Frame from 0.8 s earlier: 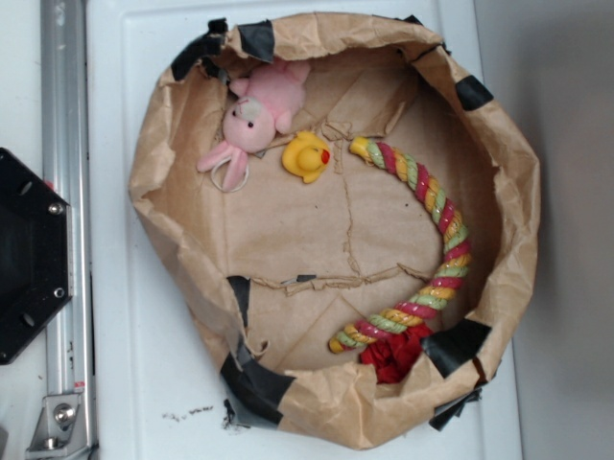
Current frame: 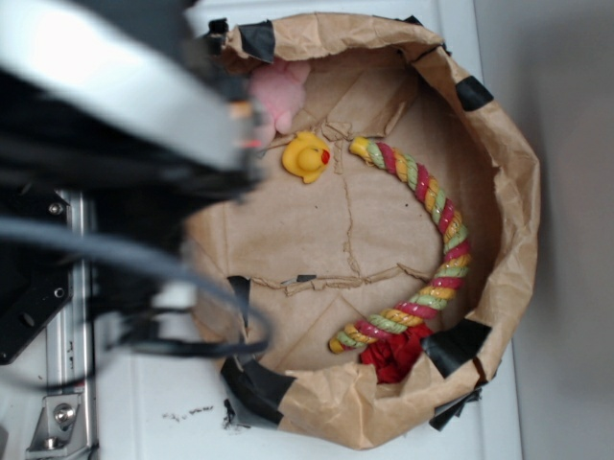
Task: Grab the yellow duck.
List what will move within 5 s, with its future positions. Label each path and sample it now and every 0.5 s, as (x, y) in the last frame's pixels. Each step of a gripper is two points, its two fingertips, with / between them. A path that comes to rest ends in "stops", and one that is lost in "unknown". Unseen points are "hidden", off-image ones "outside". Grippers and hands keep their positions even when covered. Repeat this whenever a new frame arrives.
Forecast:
yellow rubber duck: (306, 157) (306, 157) (306, 157) (306, 157) (306, 157) (306, 157) (307, 158) (308, 159) (305, 162) (295, 171) (292, 172)
black robot gripper: (245, 172)/(238, 101) (259, 160)/(279, 113) (274, 147)/(319, 125) (280, 146)/(336, 133) (280, 152)/(336, 139) (280, 159)/(336, 145) (281, 160)/(337, 146) (284, 152)/(338, 140) (283, 155)/(336, 149) (276, 176)/(326, 180) (273, 179)/(323, 184)

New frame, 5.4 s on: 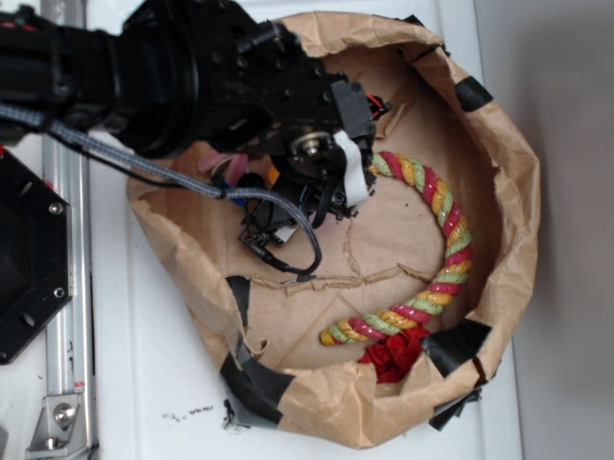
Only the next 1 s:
black robot gripper: (272, 178)/(321, 182) (271, 177)/(315, 179) (258, 178)/(300, 180)

